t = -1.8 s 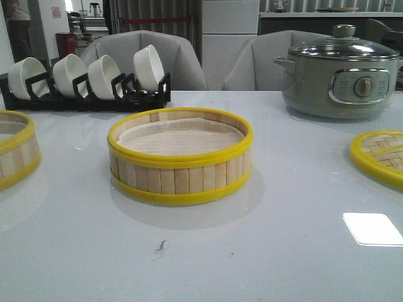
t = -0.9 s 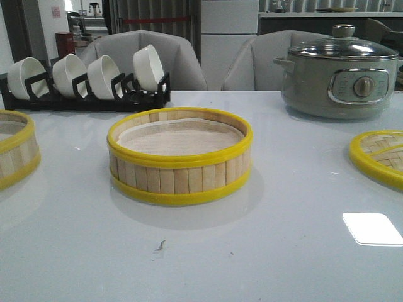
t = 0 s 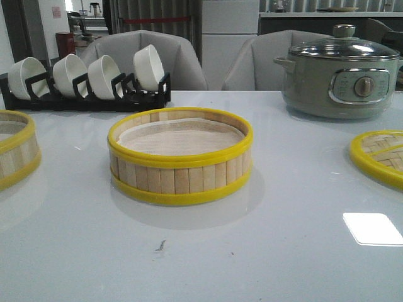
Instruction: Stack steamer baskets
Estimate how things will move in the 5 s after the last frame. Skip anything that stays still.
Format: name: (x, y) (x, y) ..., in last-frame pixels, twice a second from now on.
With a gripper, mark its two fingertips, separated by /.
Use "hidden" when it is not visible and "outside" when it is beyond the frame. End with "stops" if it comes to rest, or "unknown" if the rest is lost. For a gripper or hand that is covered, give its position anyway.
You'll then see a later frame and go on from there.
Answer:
left gripper: outside outside outside outside outside outside outside outside outside (3, 107)/(37, 112) (5, 135)/(39, 141)

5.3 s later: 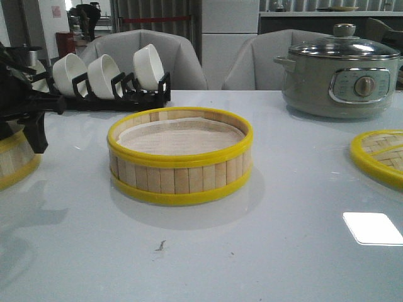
yellow-rimmed bamboo steamer basket: (15, 149) (73, 126) (132, 104) (167, 109) (177, 118) stops
left gripper: (8, 142)/(40, 152) (89, 113)/(117, 124) (171, 83)/(194, 96) (217, 95)/(239, 107) (228, 111)/(249, 122) (227, 99)/(254, 110) (223, 60)/(263, 69) outside outside outside outside

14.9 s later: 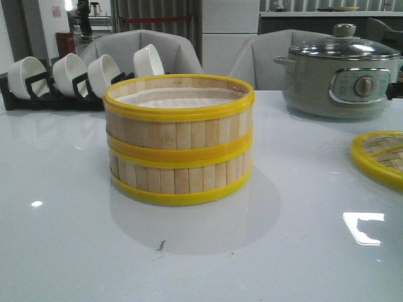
yellow-rimmed woven steamer lid: (383, 159) (377, 155) (315, 68) (229, 37) (187, 58) (178, 81) (178, 80) (178, 83) (178, 85) (179, 88) (179, 89)
right gripper: outside (402, 133)/(402, 134) (316, 43)/(331, 44) (223, 8)/(243, 9) (181, 29)/(201, 30) (170, 53)/(190, 53) (170, 53)/(189, 54) (170, 57)/(189, 57) (169, 59)/(188, 59) (165, 57)/(190, 57) outside

